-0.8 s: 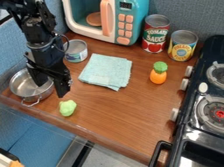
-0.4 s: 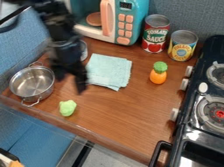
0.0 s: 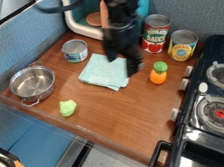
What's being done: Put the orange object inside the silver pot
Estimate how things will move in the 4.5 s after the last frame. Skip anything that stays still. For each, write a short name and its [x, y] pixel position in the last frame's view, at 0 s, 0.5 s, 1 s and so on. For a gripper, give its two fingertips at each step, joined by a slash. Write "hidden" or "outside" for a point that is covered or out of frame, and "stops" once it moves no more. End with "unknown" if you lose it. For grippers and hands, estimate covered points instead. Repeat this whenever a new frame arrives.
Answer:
orange toy pineapple: [159, 73] [159, 73] [159, 73] [161, 75] [152, 68] [131, 62] [62, 75] [34, 82] [31, 85] [32, 85]
black robot gripper: [111, 61]/[130, 76] [142, 54]/[160, 67] [154, 61]/[171, 73] [160, 68]/[172, 76] [152, 60]/[163, 68] [130, 54]/[142, 62] [59, 66]/[71, 73] [30, 73]/[42, 80] [27, 76]/[39, 82] [26, 76]/[40, 84]

